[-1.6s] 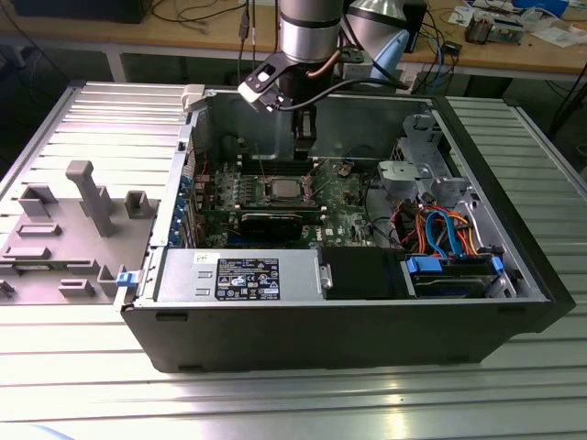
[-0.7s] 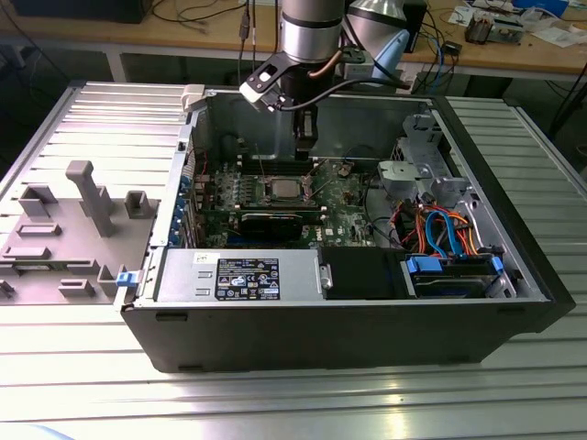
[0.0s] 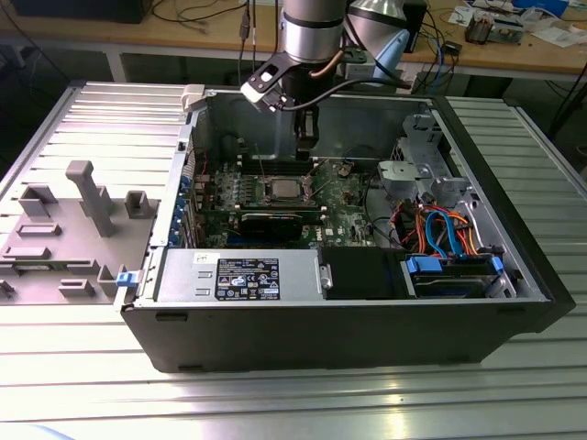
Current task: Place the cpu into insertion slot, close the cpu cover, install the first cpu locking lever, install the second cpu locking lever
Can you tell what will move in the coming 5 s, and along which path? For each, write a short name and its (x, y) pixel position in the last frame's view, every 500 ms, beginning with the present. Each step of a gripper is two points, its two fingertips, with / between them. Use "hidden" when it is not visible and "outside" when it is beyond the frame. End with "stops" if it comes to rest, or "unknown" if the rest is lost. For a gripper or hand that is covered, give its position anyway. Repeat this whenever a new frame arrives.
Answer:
gripper: (302, 159)/(302, 158) (302, 159)/(302, 158) (304, 159)/(304, 158) (305, 159)/(305, 159) (306, 159)/(305, 159) (306, 159)/(306, 159) (309, 159)/(309, 159) (311, 159)/(311, 159) stops

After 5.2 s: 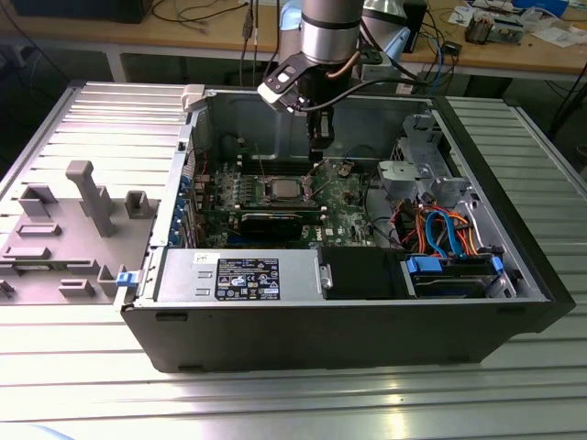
gripper: (315, 159)/(315, 159) (315, 159)/(315, 159) (319, 159)/(319, 159) (322, 159)/(322, 159) (335, 161)/(335, 161) (344, 164)/(344, 164) (343, 169)/(343, 169) (340, 170)/(340, 170) stops

